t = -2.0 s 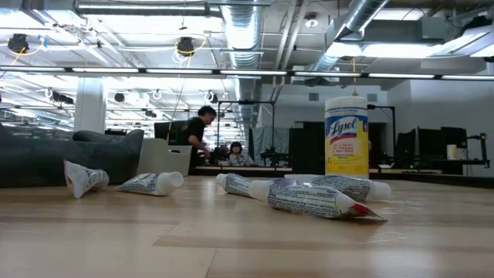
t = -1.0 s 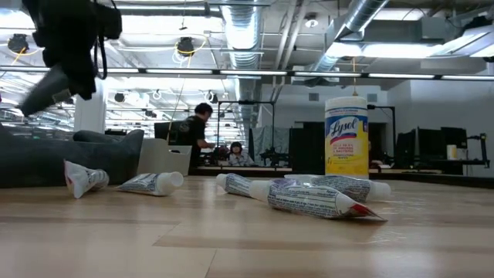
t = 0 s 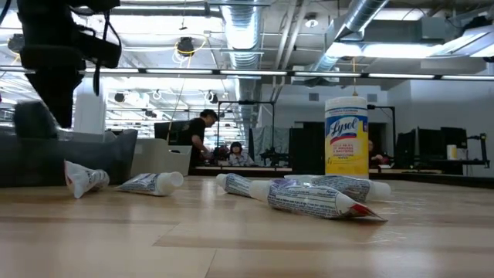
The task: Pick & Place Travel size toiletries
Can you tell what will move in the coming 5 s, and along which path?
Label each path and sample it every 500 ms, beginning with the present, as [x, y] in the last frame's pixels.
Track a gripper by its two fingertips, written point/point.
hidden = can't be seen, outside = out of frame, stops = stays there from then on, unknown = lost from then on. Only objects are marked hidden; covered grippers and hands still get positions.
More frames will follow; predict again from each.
robot's left gripper: [68, 126]/[68, 129] [123, 89]/[134, 64] [197, 46]/[197, 12] [193, 15]/outside outside outside outside outside outside outside outside
robot's right gripper: outside outside outside outside/[455, 17] outside outside outside outside [342, 24]/[339, 29] outside outside

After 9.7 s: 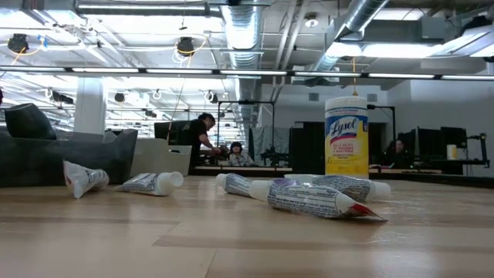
robot's left gripper: outside outside outside outside outside outside [202, 41]/[205, 16] [161, 117]/[160, 107] [150, 137]/[111, 140] [128, 164]/[78, 165] [127, 178]/[75, 182]

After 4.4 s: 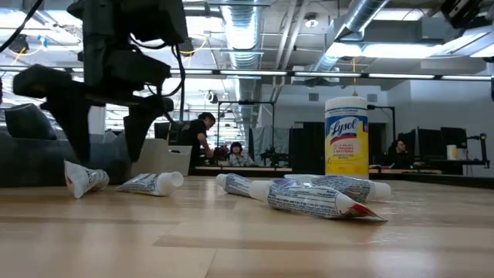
small toothpaste tube: [85, 179] [86, 179] [87, 179] [88, 179] [139, 181] [144, 182] [143, 182] [145, 161] [158, 56] hidden hidden
small toothpaste tube: [151, 184] [151, 184] [151, 184] [151, 184] [161, 184] [160, 184] [157, 184] [157, 184] [162, 184] stops
robot's left gripper: [133, 162]/[87, 163] [129, 176]/[77, 179] [129, 180]/[93, 184] [112, 193]/[88, 195] [109, 189]/[101, 189] [138, 153]/[101, 151] [129, 191]/[96, 193] [120, 190]/[109, 190] [143, 107]/[137, 103] outside outside

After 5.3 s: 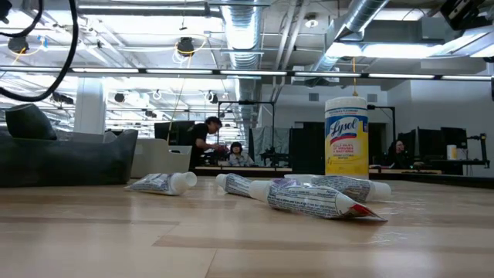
small toothpaste tube: [340, 188] [340, 188] [340, 188] [340, 188] [340, 188] [340, 188] [293, 103] [234, 22] [216, 7] [214, 9] [213, 11]
robot's left gripper: outside outside outside outside outside outside outside outside [174, 5]/outside [190, 7]/outside outside
robot's right gripper: outside outside [418, 30]/[418, 31] [400, 100]/[375, 109] [384, 185]/[362, 182] [382, 207]/[372, 203] [341, 134]/[338, 135] [249, 41]/[250, 44] [230, 27]/[231, 30] [231, 29]/[231, 32] [236, 36]/[237, 38]

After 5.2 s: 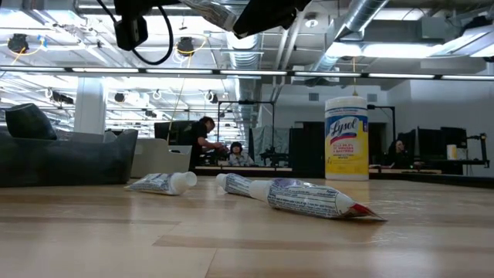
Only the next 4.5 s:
small toothpaste tube: [213, 12] [213, 8] [188, 8] [68, 29] hidden hidden hidden hidden hidden hidden
robot's left gripper: outside outside outside [64, 6]/[64, 6] outside outside outside [181, 74]/[185, 49] [203, 122]/[193, 107] [202, 168]/[186, 164]
robot's right gripper: [236, 35]/[237, 38] [236, 33]/[237, 36] [235, 20]/[239, 36] [297, 4]/[285, 30] [314, 10]/[299, 36] [316, 12]/[301, 38] [326, 22]/[311, 46] [334, 31]/[319, 52] [339, 35]/[325, 56] [338, 34]/[325, 56]

